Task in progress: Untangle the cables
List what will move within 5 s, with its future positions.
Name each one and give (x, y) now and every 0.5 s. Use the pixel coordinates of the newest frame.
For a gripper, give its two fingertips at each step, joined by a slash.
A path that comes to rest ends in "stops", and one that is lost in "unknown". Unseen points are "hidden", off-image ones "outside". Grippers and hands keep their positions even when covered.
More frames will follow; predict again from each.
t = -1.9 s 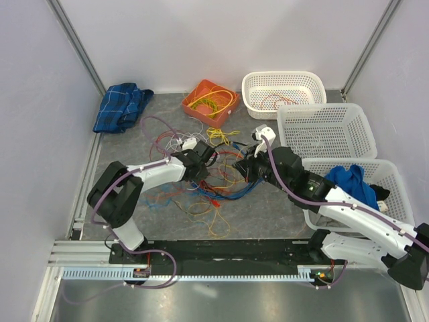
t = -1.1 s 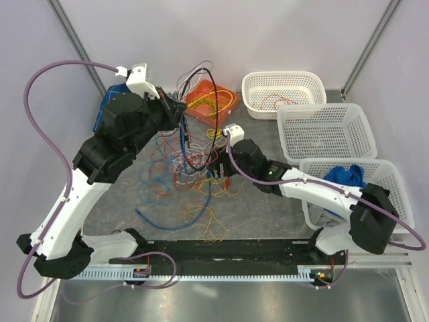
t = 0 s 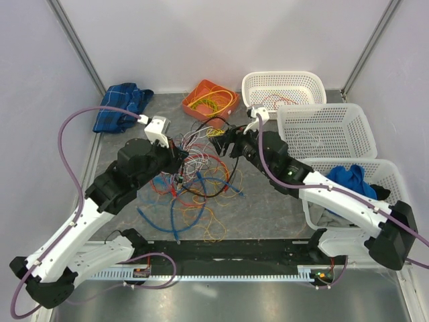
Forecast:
single white wire: (194, 148) (197, 147) (200, 146) (204, 149) (204, 149) (204, 149) (201, 140) (200, 132) (201, 127) stops
thin red wire: (201, 184) (201, 184) (201, 184) (209, 193) (209, 193) (209, 193) (209, 193) (210, 194) stops
robot's left gripper: (187, 152)/(187, 152) (190, 156)/(190, 156) (182, 155)/(190, 157) (156, 153)/(180, 151) (192, 143)/(210, 152) (207, 140)/(222, 152) (210, 131)/(210, 131) (194, 93)/(194, 93) (197, 96)/(197, 96) (198, 94)/(198, 94) (200, 99)/(200, 99)
robot's right gripper: (211, 137)/(227, 133) (205, 132)/(219, 128) (214, 131)/(214, 131) (235, 128)/(235, 128) (233, 125)/(233, 125) (229, 131)/(229, 131) (224, 137)/(238, 132) (224, 153)/(239, 145) (226, 139)/(240, 131) (207, 141)/(219, 131) (201, 140)/(210, 130)

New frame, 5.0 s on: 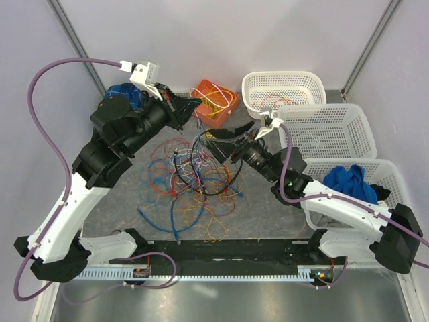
single white wire: (204, 129) (201, 125) (198, 121) (190, 105) (175, 94) (182, 98) (199, 109) (216, 121) (233, 128) (239, 128) (241, 126)
robot's left gripper: (200, 99)/(200, 99) (202, 102)/(202, 102) (194, 95)/(194, 95) (172, 47)/(172, 47) (149, 24)/(149, 24) (164, 33)/(164, 33) (186, 43)/(186, 43) (193, 91)/(193, 91) (177, 136)/(199, 131) (201, 163)/(216, 166) (226, 171)/(240, 185)
robot's right gripper: (201, 140)/(210, 130) (178, 147)/(185, 140) (191, 159)/(191, 159) (209, 178)/(209, 178) (214, 185)/(214, 185) (205, 167)/(222, 159) (202, 152)/(215, 144) (217, 112)/(217, 112) (244, 79)/(244, 79) (244, 78)/(244, 78) (243, 74)/(243, 74)

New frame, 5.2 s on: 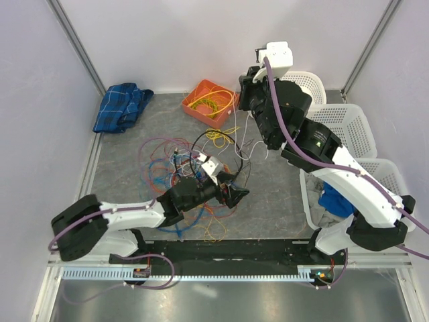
single white wire: (244, 129) (242, 121) (262, 115) (286, 115) (292, 123) (311, 130) (307, 137) (306, 141) stops
robot's left gripper: (235, 176)/(249, 189) (249, 176)/(249, 176) (176, 183)/(176, 183) (182, 189)/(182, 189) (181, 189)/(193, 176) (184, 199)/(196, 186) (190, 196)/(202, 184) (186, 183)/(199, 172) (173, 176)/(189, 166) (171, 182)/(186, 173) (169, 178)/(184, 170)
robot's right gripper: (243, 76)/(243, 76) (255, 79)/(255, 79) (266, 75)/(266, 75) (295, 62)/(295, 62) (312, 60)/(312, 60) (347, 66)/(347, 66) (321, 101)/(327, 105) (282, 106)/(302, 116) (217, 164)/(236, 160) (214, 191)/(227, 185) (215, 159)/(215, 159)

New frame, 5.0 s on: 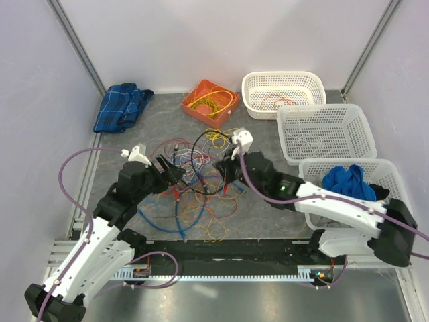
thin red wire: (213, 193) (200, 188) (196, 189) (196, 189) (196, 189) (196, 189) (196, 183) (196, 181) (194, 178) (183, 157) (179, 143)
robot's left gripper: (169, 178)/(184, 170) (165, 167)/(179, 161) (164, 166)/(179, 159) (167, 166)/(181, 159) (184, 160)/(192, 158) (178, 155)/(187, 165) (195, 169)/(203, 181) (195, 169)/(203, 176) (189, 160)/(189, 160) (182, 137)/(182, 137) (189, 119)/(189, 119)
robot's right gripper: (215, 164)/(215, 164) (216, 149)/(216, 149) (198, 165)/(198, 165) (196, 168)/(196, 168) (210, 160)/(210, 160) (218, 157)/(218, 157) (210, 142)/(210, 142) (202, 139)/(202, 139) (212, 139)/(217, 137) (208, 159)/(223, 151) (194, 178)/(208, 161)

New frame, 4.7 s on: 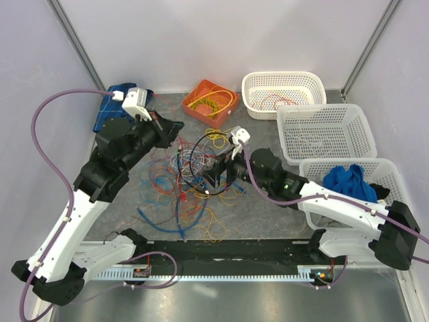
thin red wire: (178, 148) (181, 140) (181, 140) (210, 140) (243, 104) (246, 92) (244, 98) (245, 100) (236, 98) (216, 96) (211, 104)
robot's left gripper: (183, 123)/(183, 123) (191, 119)/(191, 119) (189, 119)/(189, 119) (175, 138)/(194, 134) (169, 162)/(186, 156) (180, 170)/(196, 166) (209, 127)/(226, 139) (231, 130)/(242, 140) (238, 120)/(238, 120) (201, 56)/(201, 56) (212, 80)/(212, 80)
robot's right gripper: (200, 172)/(215, 158) (186, 173)/(201, 157) (184, 155)/(184, 155) (210, 113)/(210, 113) (260, 43)/(260, 43) (262, 24)/(262, 24) (250, 50)/(250, 50) (250, 60)/(250, 60) (253, 83)/(253, 83) (249, 128)/(269, 128) (244, 126)/(262, 121)

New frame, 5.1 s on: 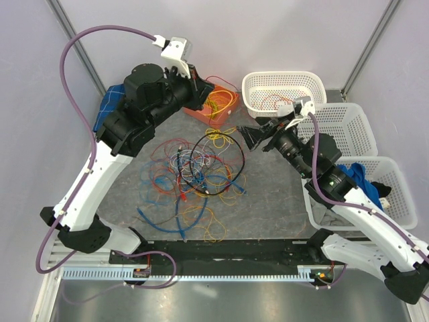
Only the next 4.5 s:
thin red wire: (221, 107) (228, 122) (235, 132) (231, 130) (225, 126) (225, 128) (223, 130) (225, 138) (235, 140) (260, 103)
robot's left gripper: (214, 85)/(214, 85) (222, 95)/(222, 95) (222, 100)/(222, 100) (222, 99)/(222, 99) (217, 98)/(217, 98) (218, 102)/(218, 102) (218, 103)/(218, 103) (222, 109)/(222, 109) (202, 108)/(211, 111) (176, 129)/(194, 131)
robot's right gripper: (238, 125)/(256, 118) (221, 119)/(240, 108) (210, 124)/(226, 110) (215, 129)/(231, 114) (230, 124)/(249, 108) (211, 132)/(229, 114) (203, 137)/(216, 117) (203, 123)/(203, 123) (222, 116)/(222, 116) (256, 68)/(256, 68)

